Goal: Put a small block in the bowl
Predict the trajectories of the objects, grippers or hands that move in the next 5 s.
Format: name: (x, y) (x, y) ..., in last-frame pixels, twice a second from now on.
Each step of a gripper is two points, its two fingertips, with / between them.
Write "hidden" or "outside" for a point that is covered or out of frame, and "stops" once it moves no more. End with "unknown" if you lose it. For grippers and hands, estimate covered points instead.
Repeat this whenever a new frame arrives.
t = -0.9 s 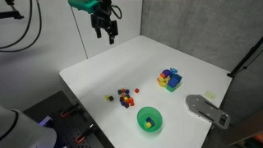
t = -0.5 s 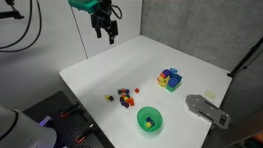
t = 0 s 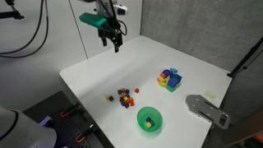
gripper: (116, 52)/(106, 47) (120, 64)/(110, 57) (118, 79)/(110, 72) (117, 85)/(109, 78) (117, 89)/(111, 81) (118, 95)/(112, 86) (115, 98)/(109, 90) (113, 101)/(108, 93) (112, 101)/(110, 97) (117, 97)/(115, 94) (130, 98)/(127, 94)

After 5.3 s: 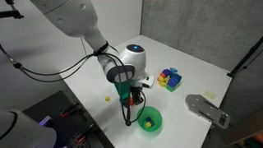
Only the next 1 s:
gripper: (137, 105)/(134, 100) (139, 109)/(134, 98) (119, 95)/(113, 82)

